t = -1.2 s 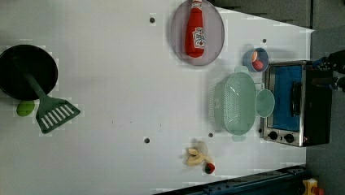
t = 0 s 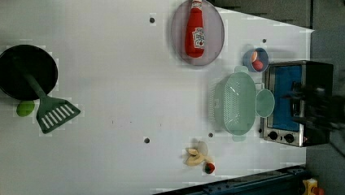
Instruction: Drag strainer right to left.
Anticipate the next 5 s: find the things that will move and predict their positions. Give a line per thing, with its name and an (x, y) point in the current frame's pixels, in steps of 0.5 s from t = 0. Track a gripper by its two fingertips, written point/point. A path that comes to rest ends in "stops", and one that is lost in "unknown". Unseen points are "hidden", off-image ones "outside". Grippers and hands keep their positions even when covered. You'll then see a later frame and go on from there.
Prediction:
green oval strainer: (235, 103) (232, 104) (230, 104) (227, 104) (212, 106) (197, 107) (184, 108) (171, 109) (159, 110) (146, 110) (137, 109)
black robot gripper: (282, 96)/(292, 119) (261, 97)/(268, 117) (240, 98)/(244, 115) (219, 99)/(220, 113) (202, 99)/(203, 114) (186, 99)/(187, 115) (172, 100)/(173, 116) (157, 101)/(158, 117) (143, 101)/(144, 118) (130, 100)/(131, 117) (119, 102)/(123, 120)

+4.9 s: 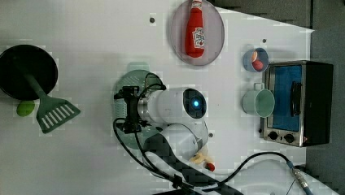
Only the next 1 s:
black robot gripper: (121, 100)/(122, 117) (118, 107)/(129, 128) (169, 84)/(185, 110)

